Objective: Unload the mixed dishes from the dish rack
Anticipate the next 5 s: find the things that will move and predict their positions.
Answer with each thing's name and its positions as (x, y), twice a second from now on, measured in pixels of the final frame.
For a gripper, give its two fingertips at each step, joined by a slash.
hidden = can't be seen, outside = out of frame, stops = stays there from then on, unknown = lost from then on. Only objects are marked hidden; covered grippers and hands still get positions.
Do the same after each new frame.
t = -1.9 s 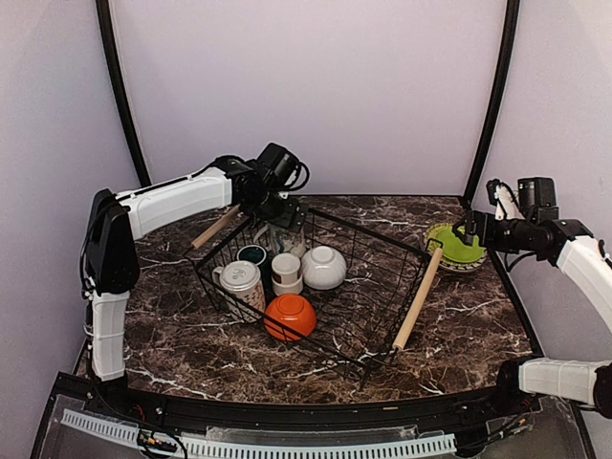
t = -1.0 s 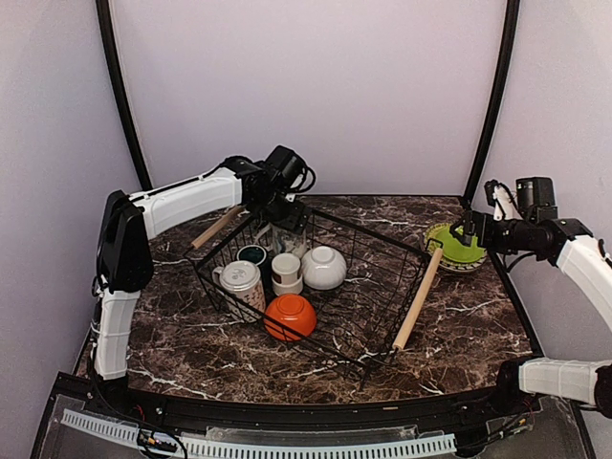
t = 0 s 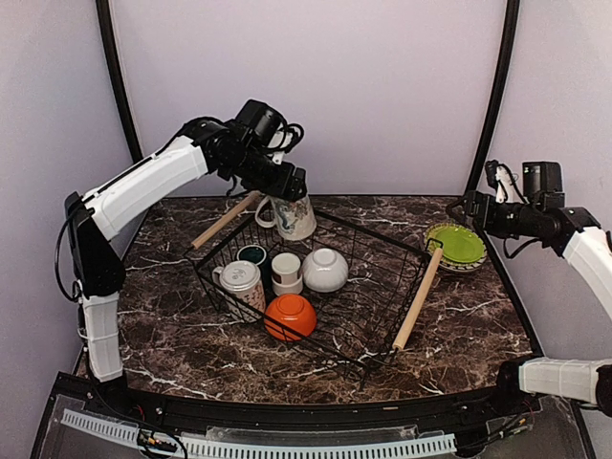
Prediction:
cream mug with colorful illustration: (291, 215) (308, 190) (312, 188) (310, 166) (320, 172) (330, 179) (404, 185) (499, 232) (507, 275) (501, 278) (499, 271)
robot's left gripper: (273, 185)/(304, 193) (279, 162)/(308, 158) (287, 180)/(299, 161) (289, 165)/(286, 141) (288, 185)/(286, 159) (269, 173)/(267, 147) (247, 168)/(259, 151) (206, 149)/(234, 148) (205, 170)/(234, 173) (207, 175)/(236, 178) (213, 180)/(240, 183)
robot's right gripper: (447, 209)/(473, 219) (401, 183)/(418, 195) (337, 182)/(347, 197) (327, 169)/(328, 177) (320, 175)/(320, 176) (346, 170)/(346, 171) (411, 165)/(413, 166) (488, 223)/(492, 223) (492, 260)/(495, 261) (489, 262)/(492, 262) (480, 253)/(500, 256)

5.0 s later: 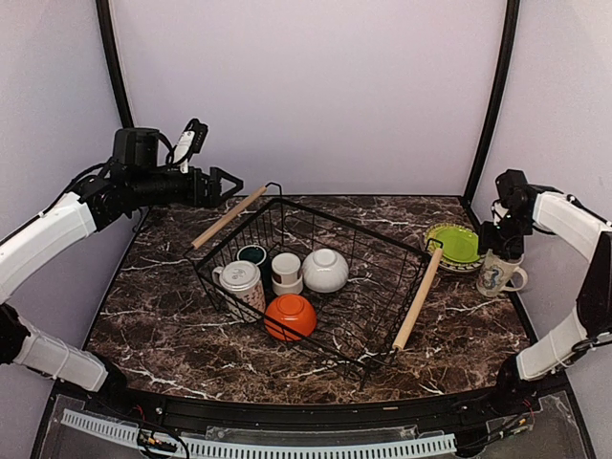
patterned white mug with orange interior: (242, 291) (242, 291) (242, 291) (242, 291) (241, 291) (241, 291) (244, 290) (253, 285) (264, 278) (277, 250) (292, 219)
robot's left gripper: (214, 181)/(241, 184) (240, 201)/(267, 211) (231, 229)/(261, 246) (228, 260)/(256, 284) (228, 268)/(254, 295) (231, 269)/(256, 294) (233, 266)/(258, 290) (242, 261)/(268, 283) (251, 256)/(276, 276) (256, 227)/(281, 230) (275, 218)/(286, 198)
robot's right gripper: (479, 252)/(501, 256) (478, 227)/(512, 233) (484, 190)/(516, 200) (473, 195)/(503, 204) (474, 195)/(503, 203) (472, 197)/(502, 206) (471, 198)/(500, 207) (470, 197)/(498, 207) (436, 202)/(462, 210) (380, 200)/(408, 202) (330, 219)/(349, 211)

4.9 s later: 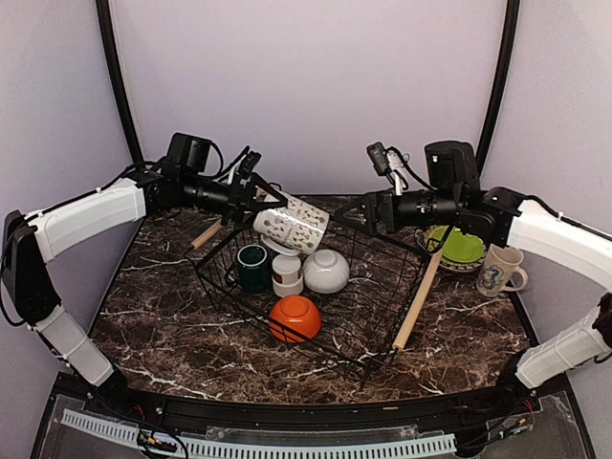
patterned white mug with orange interior: (291, 226) (296, 191) (295, 195) (310, 204) (365, 214) (463, 226) (502, 274) (474, 291) (470, 287) (468, 281) (467, 279)
robot's left gripper: (271, 219)/(285, 202) (285, 197)/(282, 168) (286, 204)/(279, 172) (288, 212)/(282, 177) (274, 204)/(274, 178) (248, 180)/(266, 172) (235, 196)/(257, 195) (232, 195)/(254, 195) (233, 195)/(254, 195) (235, 199)/(256, 198) (256, 227)/(280, 235)
robot's right gripper: (335, 216)/(357, 210) (307, 222)/(321, 211) (292, 210)/(299, 205) (298, 210)/(299, 208) (356, 220)/(359, 219) (458, 224)/(462, 224) (483, 262)/(487, 263) (458, 278)/(461, 279) (455, 278)/(458, 279) (449, 269)/(462, 271) (449, 244)/(477, 251)

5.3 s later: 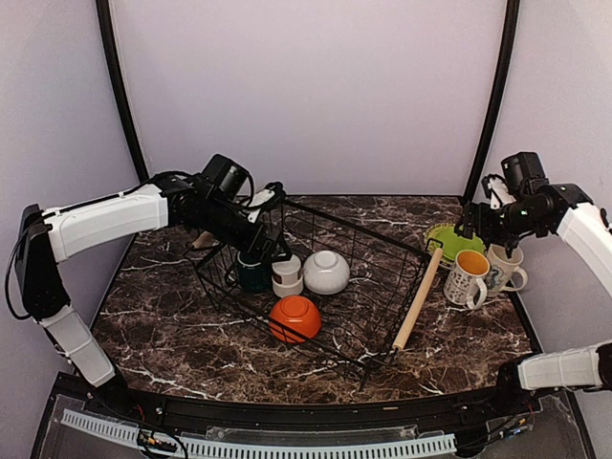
small white cup with brown patch: (287, 275) (287, 275) (287, 276) (287, 277) (290, 262) (286, 234) (282, 215) (283, 209) (284, 203) (282, 196) (288, 192)
robot's left gripper: (264, 244)/(289, 256) (274, 246)/(302, 264) (273, 253)/(301, 273) (275, 263)/(296, 280) (278, 250)/(299, 267) (276, 212)/(299, 227) (257, 209)/(275, 212) (266, 203)/(279, 201) (269, 203)/(277, 197) (271, 198)/(275, 190) (273, 198)/(274, 191)
robot's right gripper: (456, 229)/(486, 237) (456, 235)/(487, 243) (458, 231)/(490, 239) (457, 229)/(489, 237) (456, 220)/(487, 228) (449, 200)/(475, 212) (420, 174)/(437, 191) (335, 188)/(354, 199) (292, 189)/(305, 197) (283, 187)/(288, 194) (285, 187)/(285, 187)

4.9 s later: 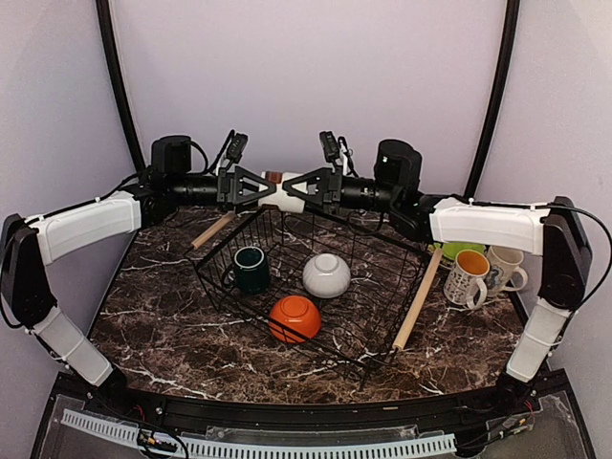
small white cup with brown patch: (283, 192) (304, 191) (385, 184) (484, 239) (456, 223) (427, 209) (415, 215) (404, 221) stops
robot's left gripper: (272, 197)/(275, 189) (267, 204)/(276, 195) (256, 201)/(271, 197) (250, 200)/(268, 198) (249, 200)/(267, 198) (247, 200)/(267, 200) (248, 204)/(269, 203) (257, 216)/(281, 221) (263, 225)/(290, 236) (259, 237)/(288, 254) (243, 241)/(272, 264)
robot's right gripper: (284, 188)/(285, 190) (305, 187)/(305, 188) (382, 182)/(383, 182) (476, 236)/(478, 237) (465, 231)/(467, 231) (412, 207)/(414, 207) (395, 218)/(397, 218) (394, 221)/(397, 221) (387, 211)/(403, 210) (387, 201)/(417, 199) (396, 204)/(428, 202)

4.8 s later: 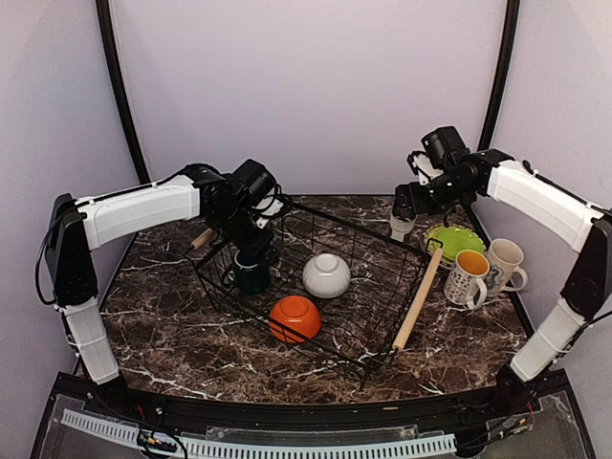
dark green mug: (250, 271) (250, 271) (251, 274) (250, 280) (247, 282) (245, 285) (254, 291) (255, 293) (253, 295) (252, 293) (260, 274)
robot's left gripper: (247, 240)/(276, 262) (241, 245)/(268, 270) (244, 249)/(268, 273) (248, 254)/(273, 279) (240, 257)/(266, 285) (244, 264)/(267, 288) (257, 272)/(279, 296) (255, 265)/(280, 293) (241, 270)/(269, 297) (240, 277)/(267, 301) (245, 258)/(273, 281)
robot's right gripper: (395, 210)/(427, 208) (397, 202)/(429, 201) (396, 205)/(428, 204) (397, 203)/(429, 203) (397, 206)/(429, 205) (399, 202)/(431, 202) (398, 202)/(430, 202) (397, 202)/(429, 202) (399, 206)/(431, 206) (397, 204)/(431, 205) (408, 199)/(440, 201)

